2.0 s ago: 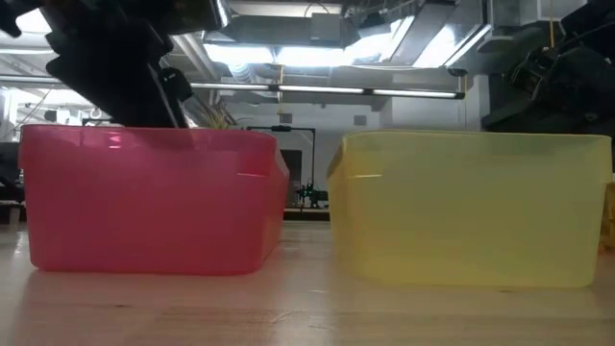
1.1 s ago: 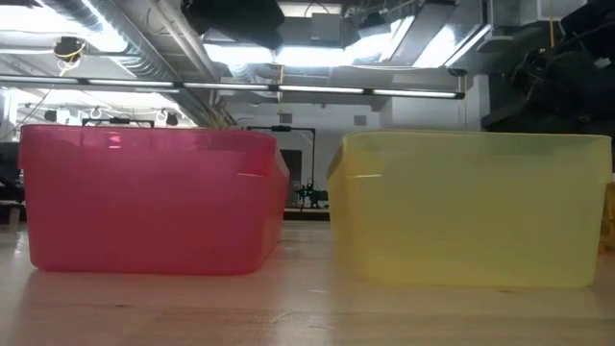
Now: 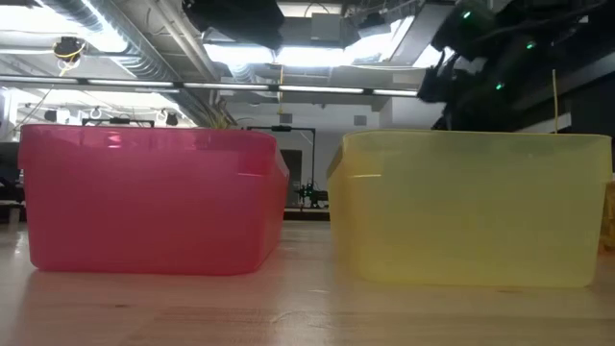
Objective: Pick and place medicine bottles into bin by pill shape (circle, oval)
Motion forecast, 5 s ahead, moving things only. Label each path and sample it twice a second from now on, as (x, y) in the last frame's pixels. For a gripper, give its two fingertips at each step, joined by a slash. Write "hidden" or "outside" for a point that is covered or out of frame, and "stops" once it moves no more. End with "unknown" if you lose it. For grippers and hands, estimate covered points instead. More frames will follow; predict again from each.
robot's right gripper: (427, 174)/(419, 174) (397, 207)/(388, 203) (380, 202)/(373, 199) (375, 179)/(372, 181) (416, 76)/(395, 99) (401, 148)/(389, 159) (393, 168)/(381, 177) (392, 162)/(378, 174) (408, 90)/(397, 110) (587, 69)/(554, 99) outside

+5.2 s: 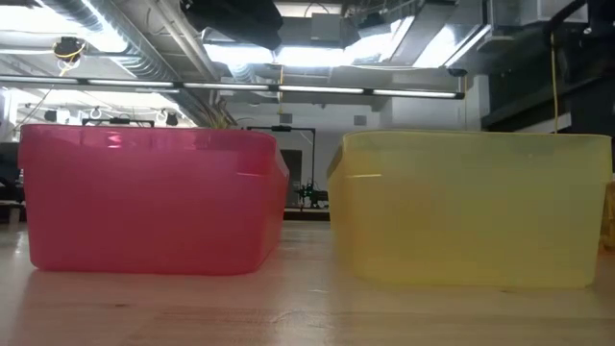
small amber pill bottle: (608, 214) (608, 214) (608, 214) (608, 214) (532, 94) hidden hidden hidden hidden hidden hidden
robot's right gripper: outside outside (600, 206)/(570, 202) (585, 202)/(563, 200) (555, 90)/(521, 109) (492, 70)/(452, 99) (457, 184)/(429, 190) (446, 189)/(423, 195) (447, 189)/(424, 195) (450, 190)/(424, 196) (446, 178)/(420, 191)

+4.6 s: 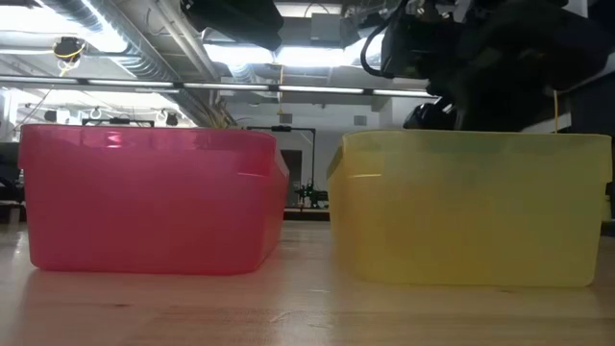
robot's right gripper: (450, 188)/(422, 196) (442, 167)/(416, 183) (506, 123)/(467, 143) outside/(596, 104) outside outside outside outside outside outside outside

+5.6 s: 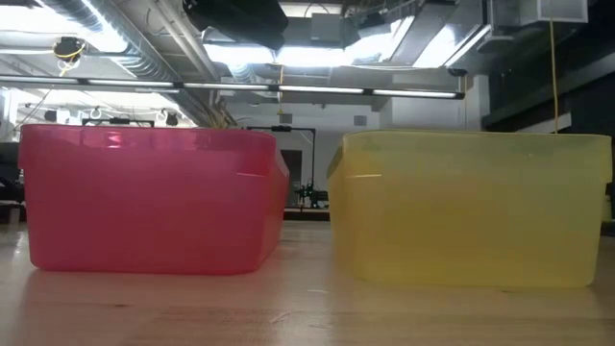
large amber pill bottle: hidden hidden hidden (480, 76) (481, 165) (489, 187) (488, 190) (486, 192) (480, 161) (483, 204) (483, 205)
robot's right gripper: outside outside outside/(533, 29) (509, 44)/(454, 78) (521, 153)/(467, 167) (517, 166)/(460, 177) (514, 161)/(456, 174) (514, 159)/(455, 172) (502, 123)/(444, 147) (512, 141)/(444, 162) (525, 61)/(458, 98)

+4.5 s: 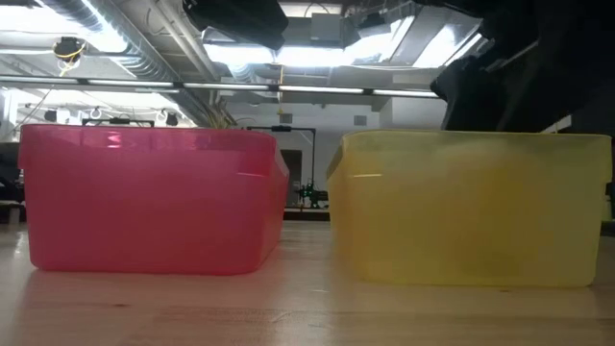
large amber pill bottle: hidden hidden hidden hidden hidden hidden hidden hidden (458, 14) (403, 99) (382, 161)
robot's right gripper: (512, 141)/(444, 162) (525, 61)/(458, 98) outside outside outside outside outside outside outside (394, 59)/(367, 86) (379, 147)/(360, 155)

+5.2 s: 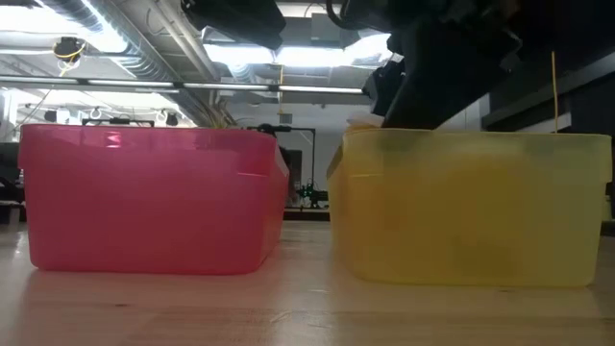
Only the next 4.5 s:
large amber pill bottle: (383, 181) (384, 182) (385, 186) (389, 200) stops
robot's right gripper: (380, 155)/(362, 162) (383, 157)/(362, 164) (382, 155)/(363, 165) (386, 152)/(361, 165) (391, 82)/(370, 118) (460, 101)/(450, 119) (501, 105)/(508, 101) (551, 169)/(564, 155) (540, 224)/(544, 215) (543, 221)/(547, 212)

